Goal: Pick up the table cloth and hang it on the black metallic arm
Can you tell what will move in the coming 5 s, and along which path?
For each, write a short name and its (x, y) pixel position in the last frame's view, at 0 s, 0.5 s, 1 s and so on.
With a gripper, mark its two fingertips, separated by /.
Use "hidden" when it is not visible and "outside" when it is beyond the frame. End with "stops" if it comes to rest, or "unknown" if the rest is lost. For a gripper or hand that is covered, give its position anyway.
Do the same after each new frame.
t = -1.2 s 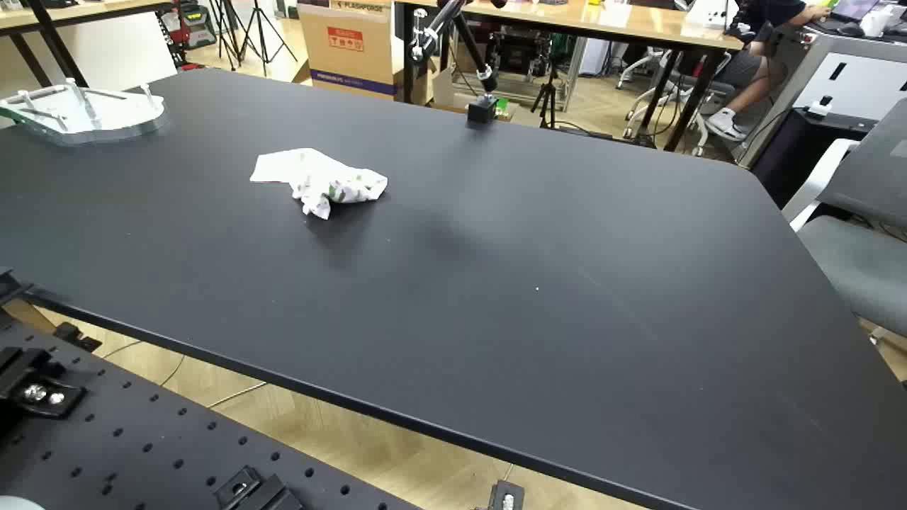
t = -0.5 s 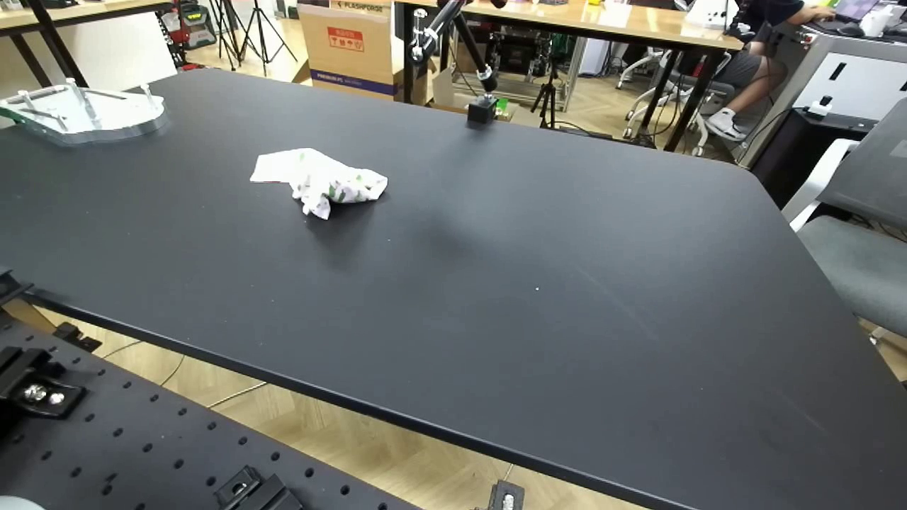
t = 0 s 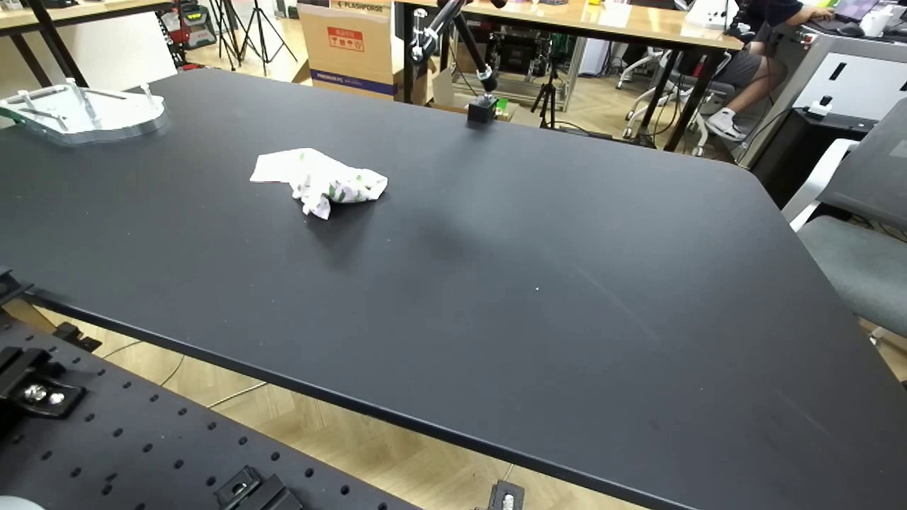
white patterned cloth: (320, 180) (320, 180) (320, 180) (320, 180) (320, 180) (320, 180) (320, 180) (320, 180) (319, 181) (317, 179) (316, 154)
gripper: outside outside outside outside (371, 4)/(292, 17) (363, 91)/(293, 97) (348, 150)/(282, 153) (343, 171)/(290, 172) (325, 179)/(304, 179) (317, 177)/(315, 177) (323, 131)/(321, 131)

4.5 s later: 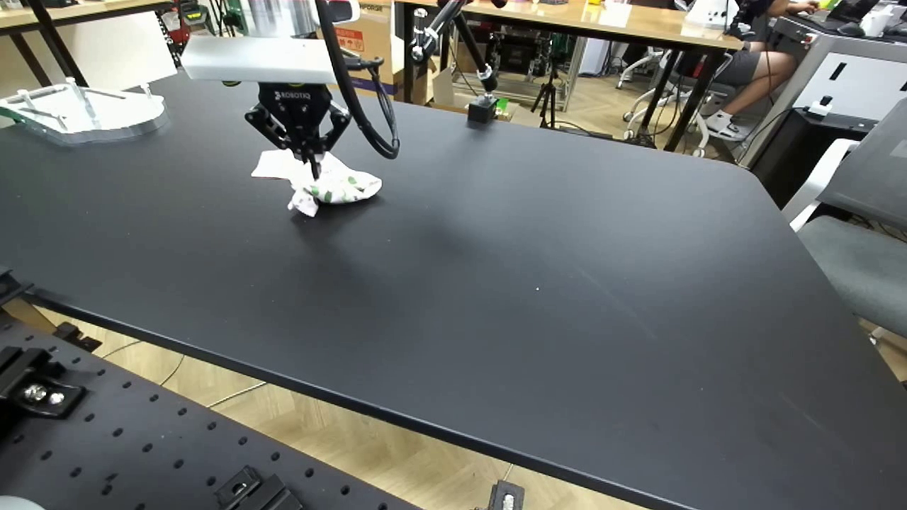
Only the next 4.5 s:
white patterned cloth: (317, 178) (316, 152) (344, 83) (375, 16) (401, 16) (419, 25) (425, 32) (426, 42) (427, 53) (427, 54)
gripper: (317, 175)/(315, 175) (323, 126)/(321, 126) (352, 28)/(350, 28) outside outside outside outside outside outside outside

